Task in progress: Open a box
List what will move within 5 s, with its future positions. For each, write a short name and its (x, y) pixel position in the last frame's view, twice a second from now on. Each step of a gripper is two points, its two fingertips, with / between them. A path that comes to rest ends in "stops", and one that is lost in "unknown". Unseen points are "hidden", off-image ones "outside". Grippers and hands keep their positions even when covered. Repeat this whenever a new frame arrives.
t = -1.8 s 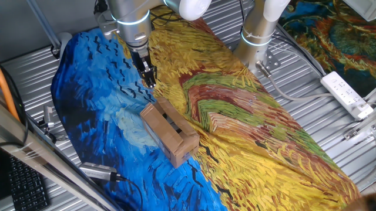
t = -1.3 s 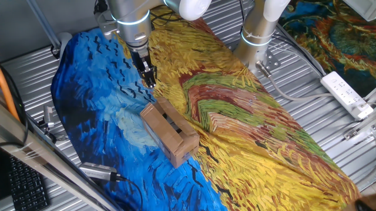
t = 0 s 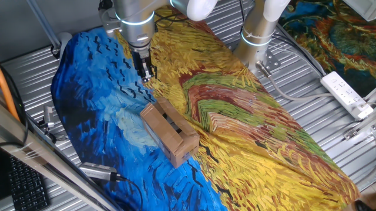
gripper: (145, 82)/(143, 77) (145, 79)/(145, 79) (139, 80)/(139, 80) (138, 87)/(138, 87) (139, 95)/(139, 95) (145, 106)/(145, 106) (151, 112)/(151, 112) stops

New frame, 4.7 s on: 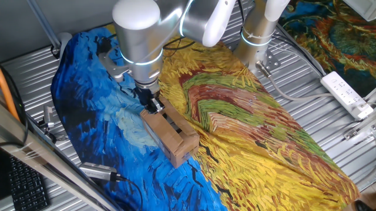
gripper: (151, 112)/(151, 112) (151, 112)/(151, 112) (153, 116)/(153, 116) (157, 119)/(157, 119) (161, 122)/(161, 122) (162, 122)/(162, 122) (164, 122)/(164, 122) (166, 120)/(166, 120) (167, 119)/(167, 119) (169, 117)/(169, 117) (173, 113)/(173, 113)

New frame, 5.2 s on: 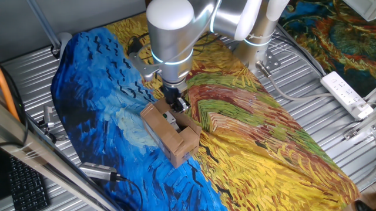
gripper: (175, 111)/(175, 111) (181, 107)/(181, 107) (185, 105)/(185, 105) (188, 107)/(188, 107) (190, 107)/(190, 107) (189, 109)/(189, 109) (187, 111)/(187, 111) (184, 114)/(184, 114) (184, 114)/(184, 114) (184, 114)/(184, 114) (191, 108)/(191, 108)

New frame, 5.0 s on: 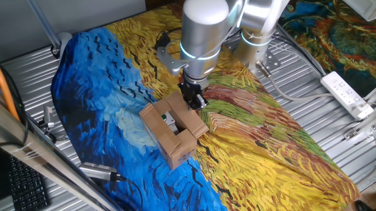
gripper: (191, 108)/(191, 108) (189, 110)/(189, 110) (184, 115)/(184, 115) (178, 119)/(178, 119) (172, 122)/(172, 122) (169, 123)/(169, 123) (165, 124)/(165, 124) (159, 126)/(159, 126) (156, 126)/(156, 126) stops

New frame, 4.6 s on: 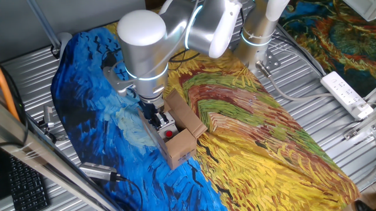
gripper: (155, 126)/(155, 126) (155, 126)/(155, 126) (155, 126)/(155, 126) (155, 126)/(155, 126) (155, 126)/(155, 126) (153, 127)/(153, 127) (150, 130)/(150, 130) (146, 131)/(146, 131) (143, 135)/(143, 135) (141, 139)/(141, 139) (140, 141)/(140, 141)

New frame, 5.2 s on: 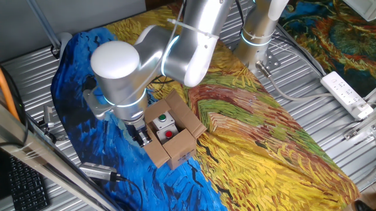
gripper: (141, 141)/(141, 141) (144, 139)/(144, 139) (145, 139)/(145, 139) (147, 138)/(147, 138) (146, 139)/(146, 139) (149, 138)/(149, 138) (153, 133)/(153, 133) stops

